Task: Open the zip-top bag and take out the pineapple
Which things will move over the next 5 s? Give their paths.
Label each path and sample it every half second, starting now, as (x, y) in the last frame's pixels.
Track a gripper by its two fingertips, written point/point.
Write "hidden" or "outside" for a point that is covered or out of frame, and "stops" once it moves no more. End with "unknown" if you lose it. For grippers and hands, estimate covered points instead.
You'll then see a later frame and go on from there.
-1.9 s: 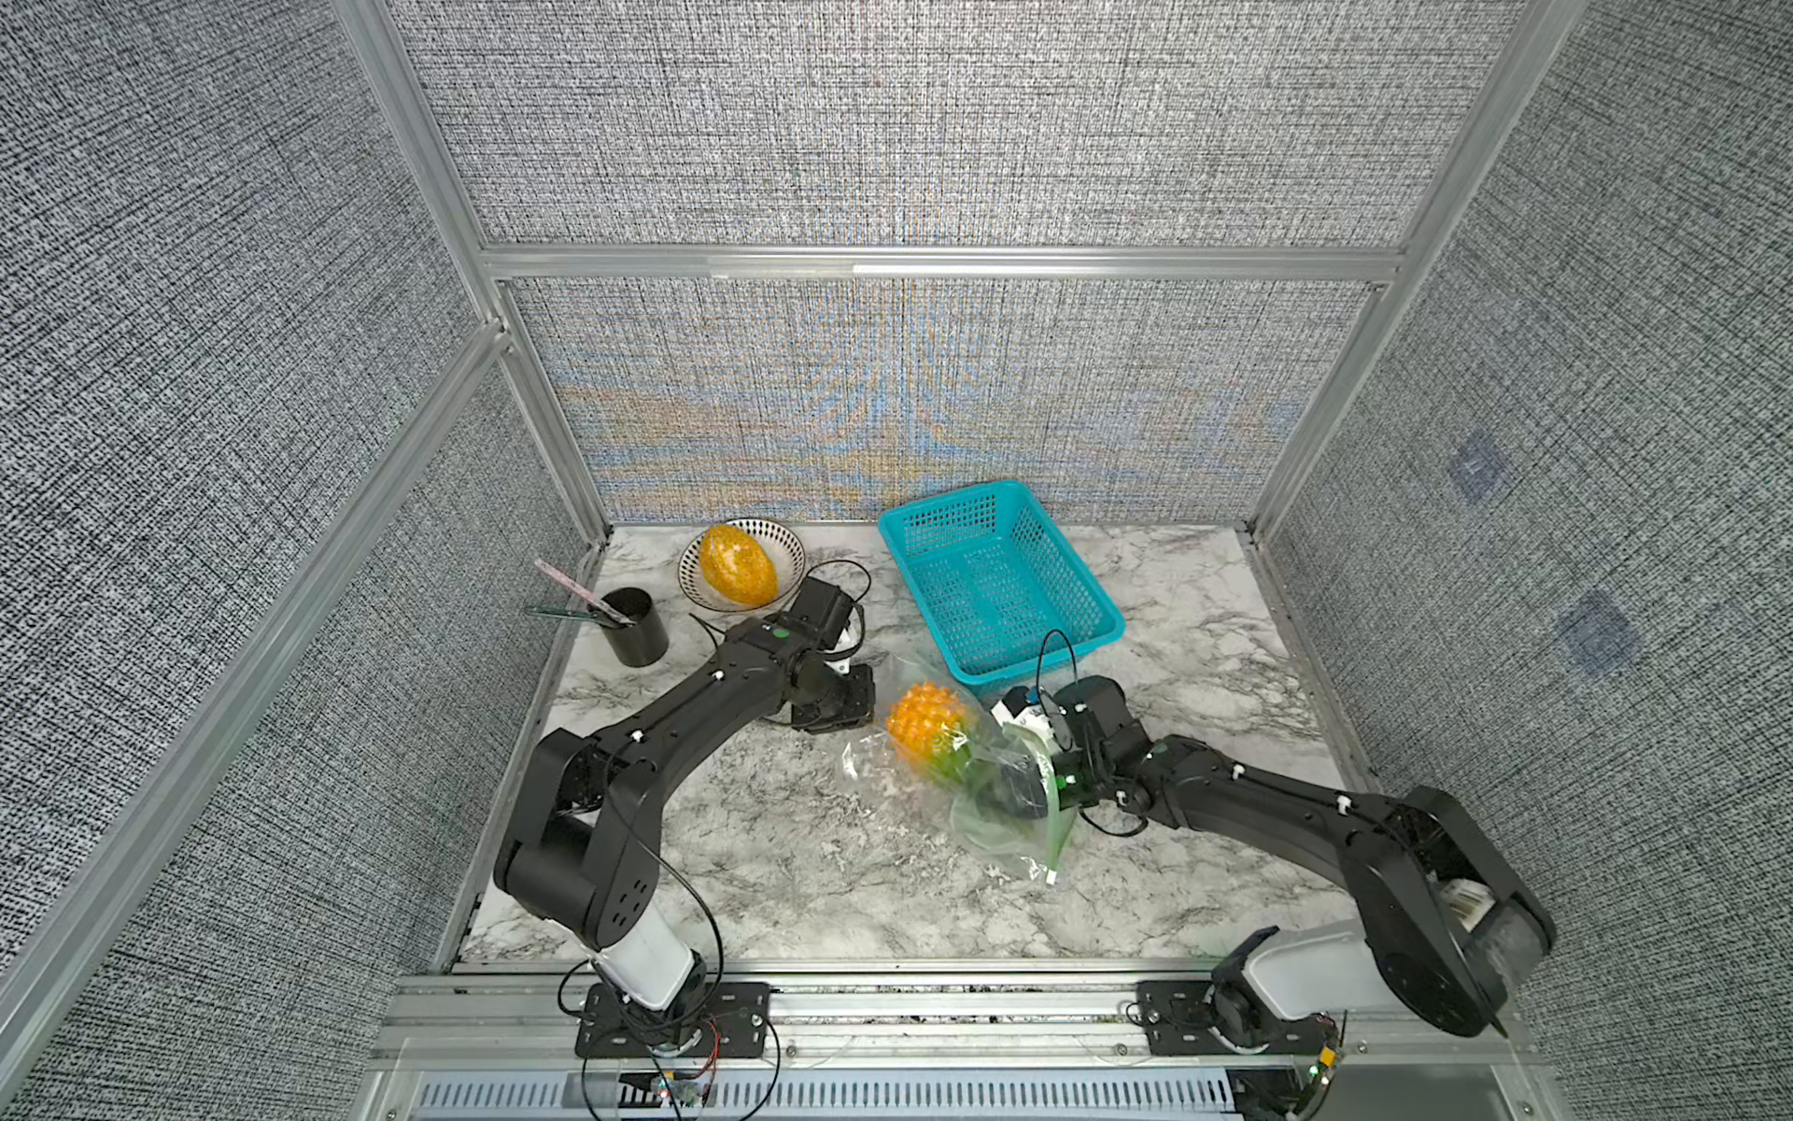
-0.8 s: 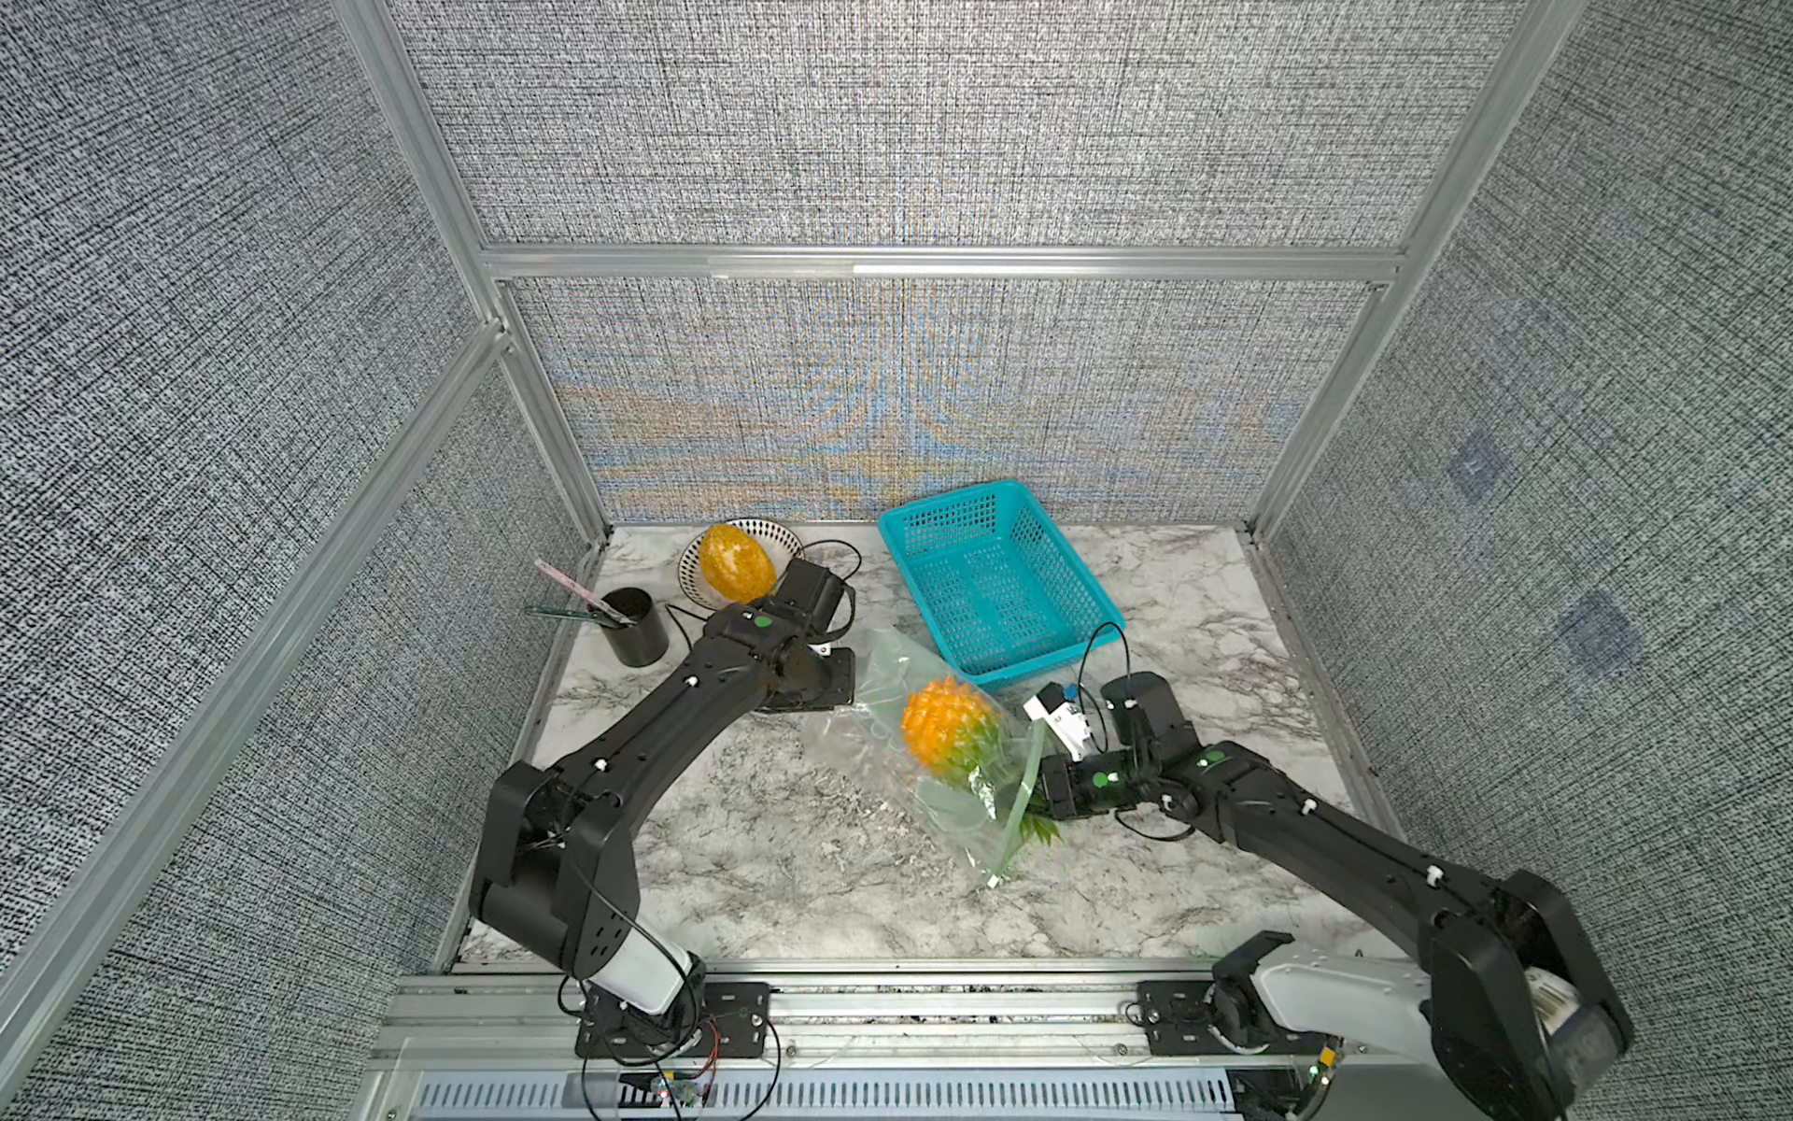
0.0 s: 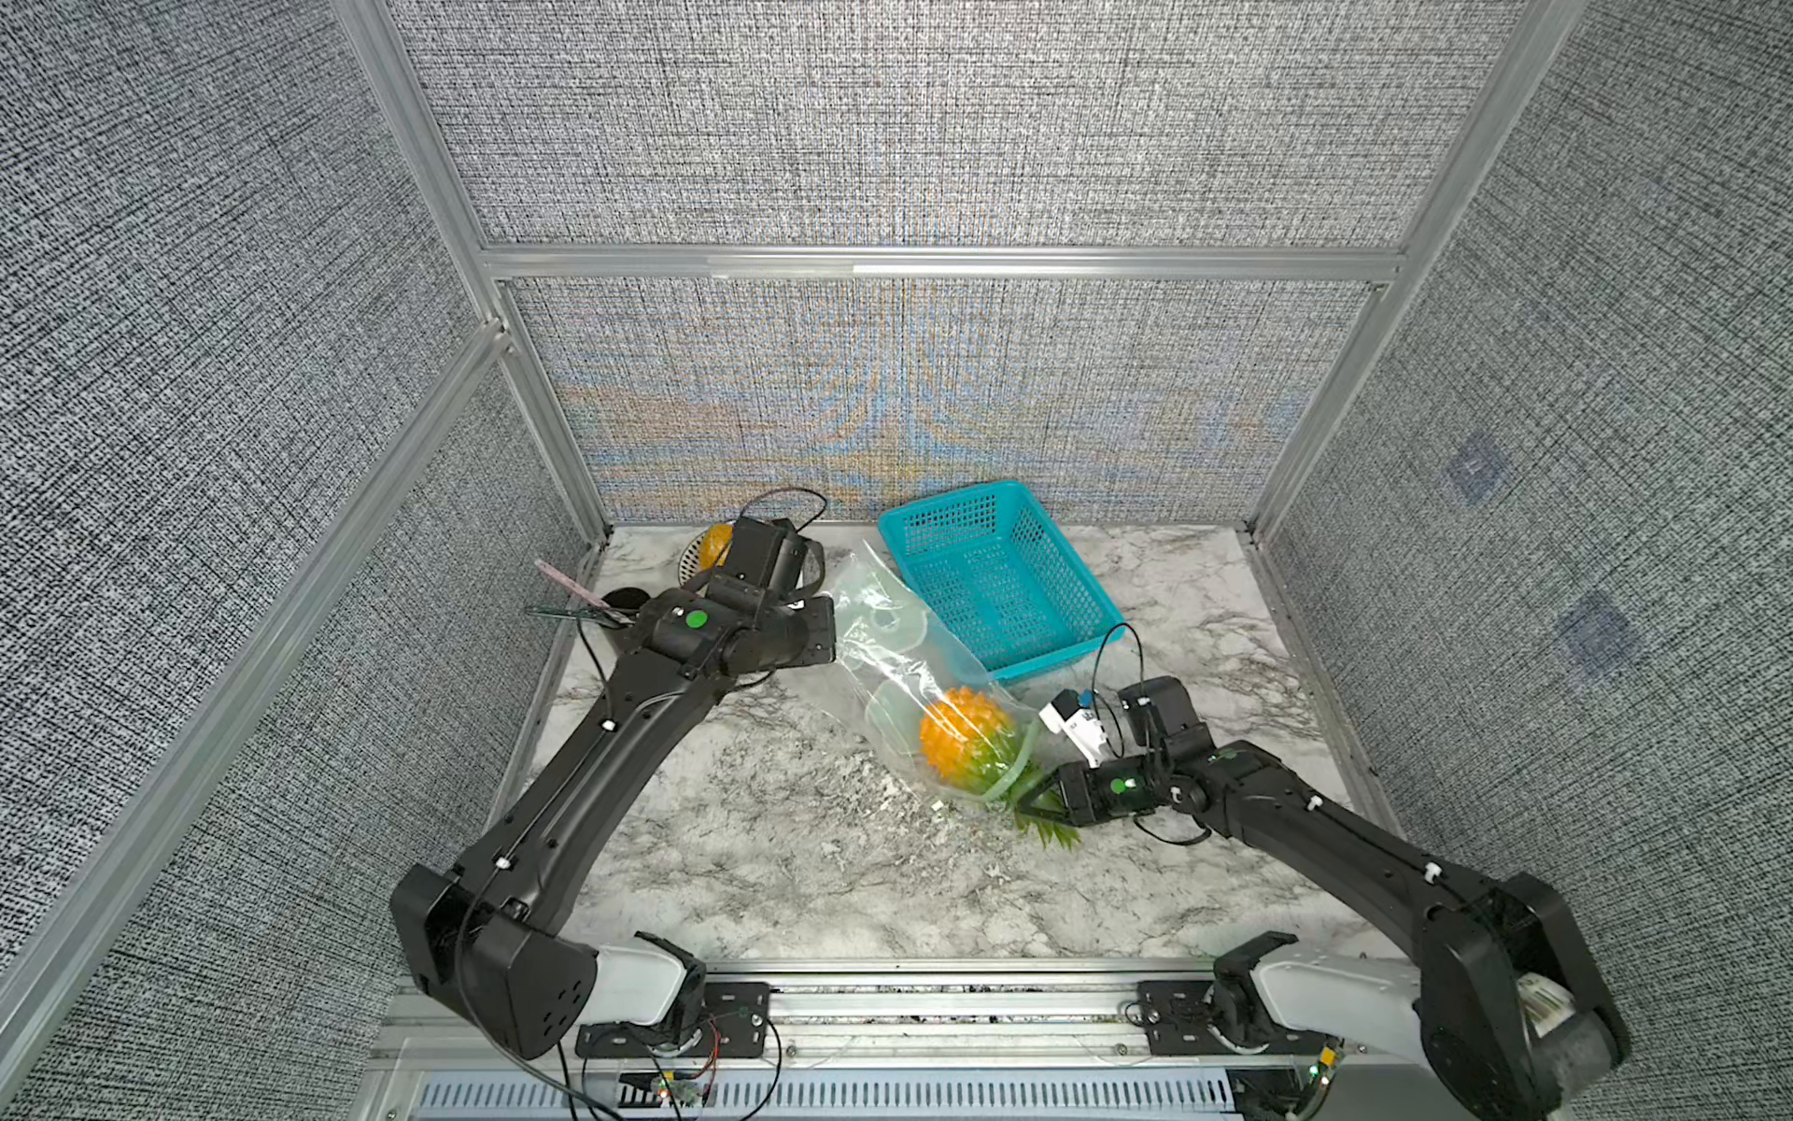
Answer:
toy pineapple: (992, 757) (972, 737) (975, 733) (983, 731) (991, 734) (998, 733) (1006, 731) (961, 723) (981, 754) (952, 762) (920, 709)
clear zip-top bag: (927, 681) (877, 664) (837, 700) (824, 737) (834, 740) (845, 740) (849, 740) (826, 748) stops
robot's left gripper: (815, 632)/(816, 632) (752, 644)/(752, 644) (687, 692)/(688, 692) (661, 725)/(668, 724) (729, 725)/(754, 717) (735, 767)/(756, 759) (736, 759)/(755, 752) (734, 765)/(752, 757) stops
robot's right gripper: (1019, 806)/(1028, 805) (1004, 786)/(1012, 786) (1001, 778)/(1008, 777) (1010, 780)/(1017, 779) (1017, 782)/(1026, 780) (1029, 788)/(1038, 786) (1036, 781)/(1045, 779) (999, 770)/(1006, 768) (1015, 803)/(1023, 800) (993, 811)/(1000, 807) (957, 754)/(964, 750)

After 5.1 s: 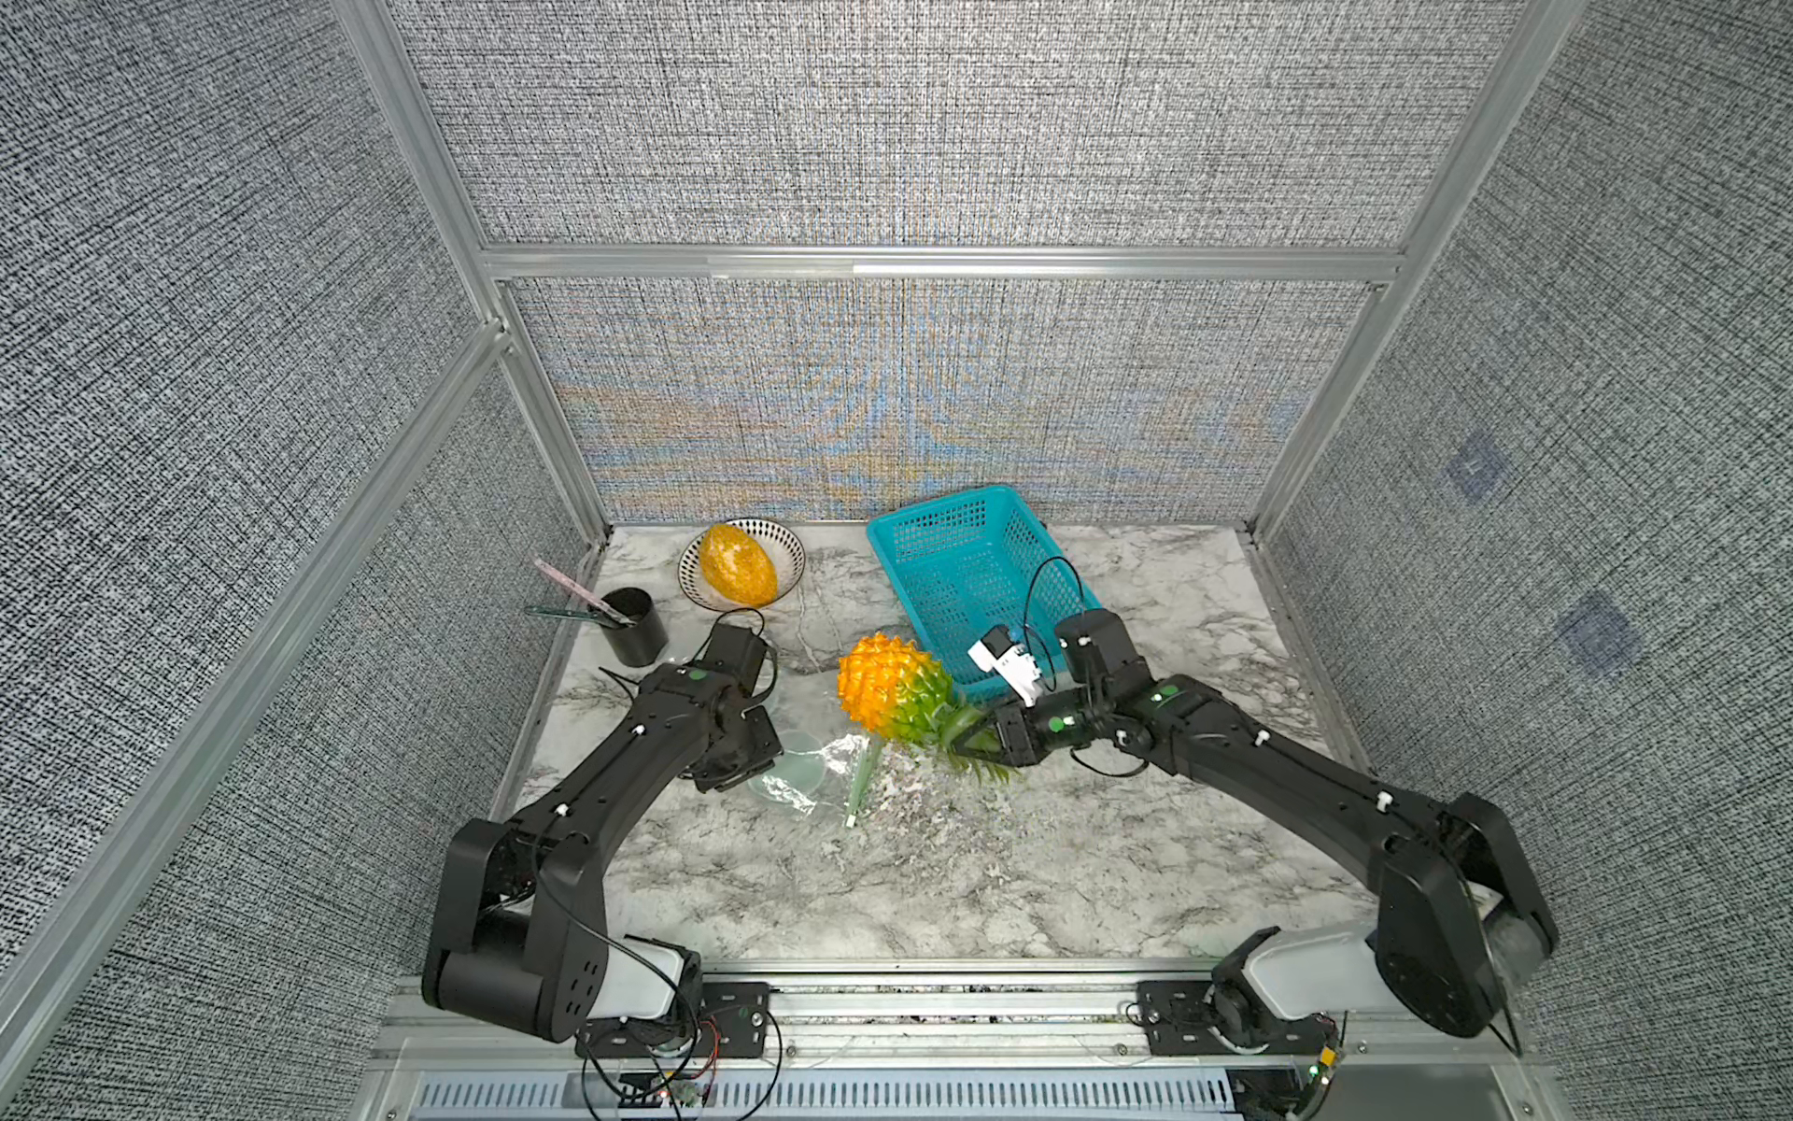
toy pineapple: (913, 698) (904, 658) (911, 605) (947, 572) (965, 586) (983, 588) (1000, 591) (952, 555) (888, 555) (902, 564) (910, 577)
teal plastic basket: (983, 589) (981, 589) (984, 590) (987, 590) (983, 589) (960, 578) (936, 566) stops
robot's left gripper: (741, 775)/(759, 766) (740, 758)/(758, 750) (736, 757)/(754, 749) (736, 757)/(755, 749) (742, 755)/(762, 746) (736, 728)/(769, 716) (727, 734)/(760, 723) (711, 746)/(745, 733) (706, 742)/(740, 729) (712, 750)/(745, 737) (723, 748)/(756, 735)
robot's right gripper: (953, 747)/(960, 743) (943, 709)/(950, 705) (947, 635)/(954, 633) (964, 610)/(972, 610) (966, 598)/(1007, 601) (1035, 604)/(1090, 603) (1017, 577)/(1025, 577) (980, 530)/(987, 531) (921, 531)/(925, 534) (934, 575)/(965, 581) (955, 599)/(989, 598)

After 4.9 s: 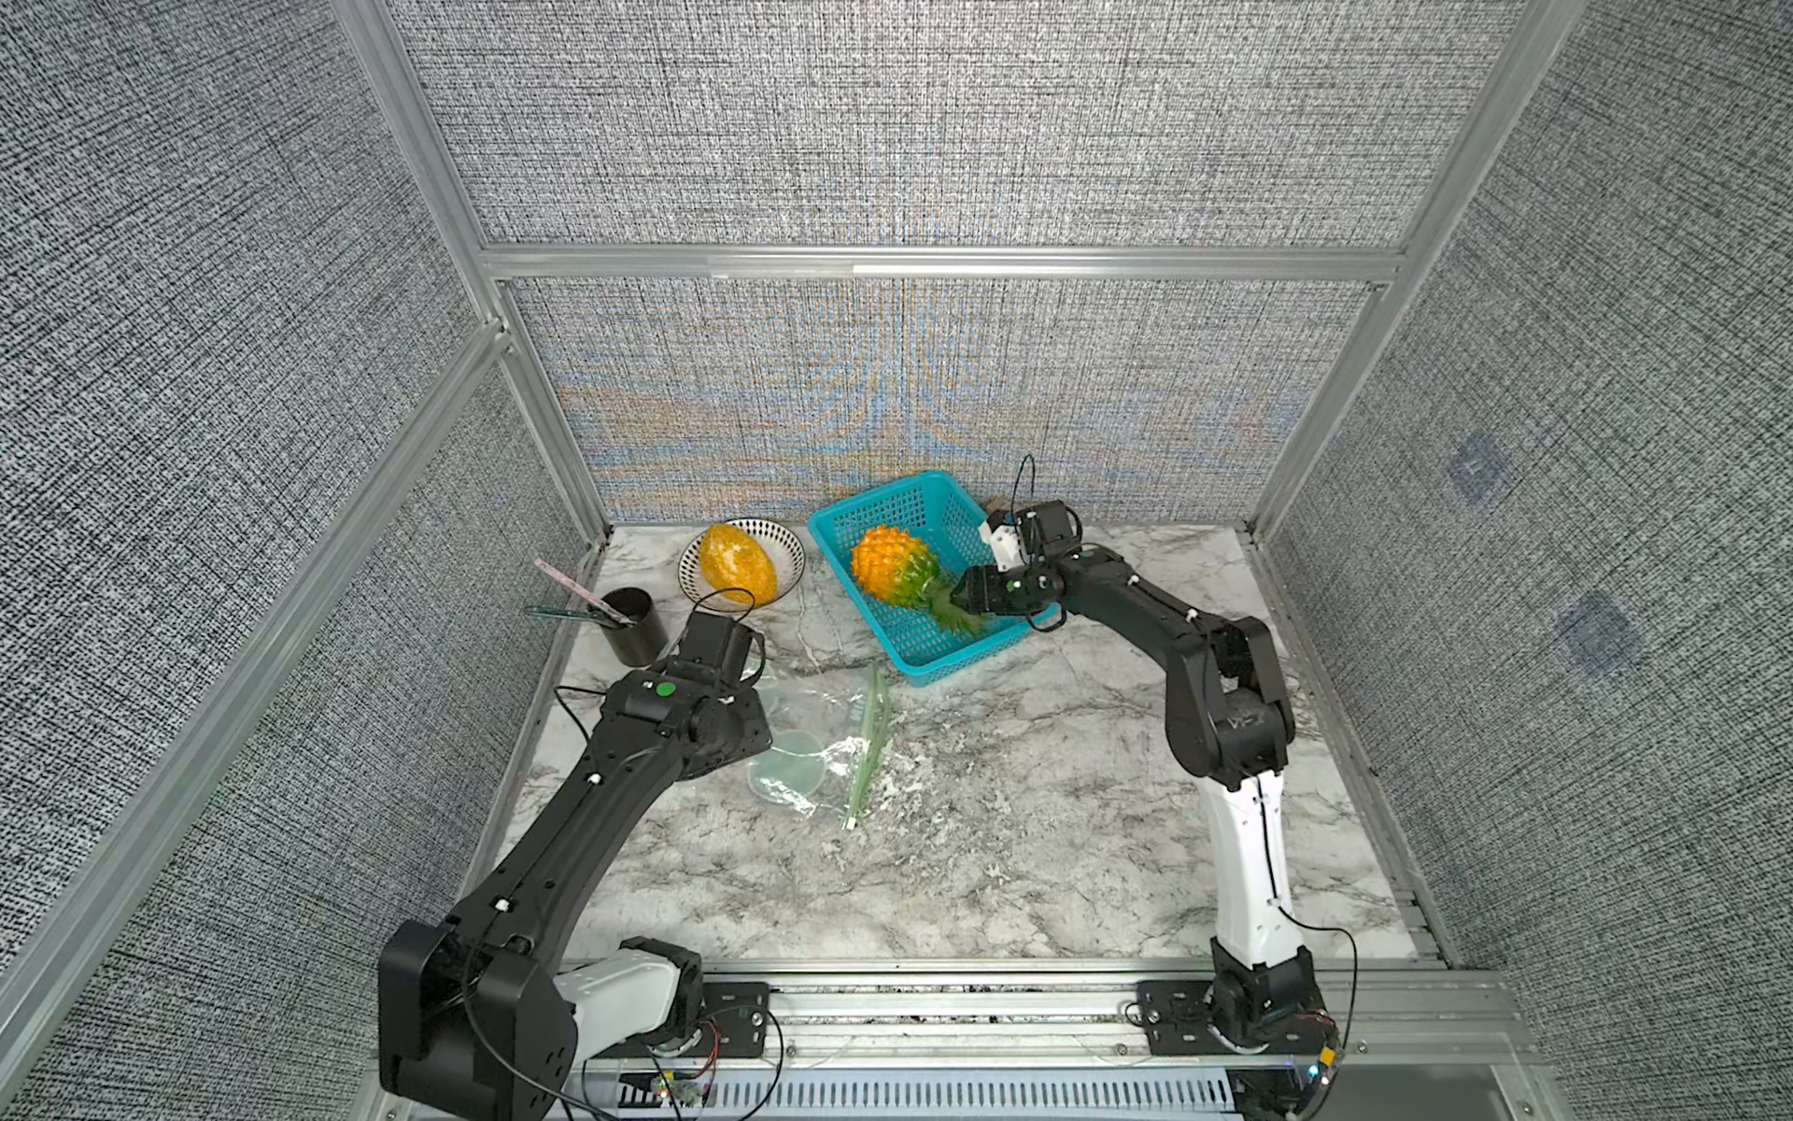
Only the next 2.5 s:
clear zip-top bag: (815, 748) (815, 748) (813, 746) (801, 738) (796, 728) (798, 716)
robot's left gripper: (722, 746)/(755, 734) (722, 743)/(755, 731) (700, 714)/(732, 704) (643, 727)/(718, 718) (661, 694)/(733, 692) (679, 669)/(747, 671)
robot's right gripper: (953, 597)/(986, 598) (968, 580)/(1009, 576) (1067, 600)/(1116, 602) (1151, 680)/(1210, 699) (1164, 681)/(1229, 695) (1152, 659)/(1216, 666)

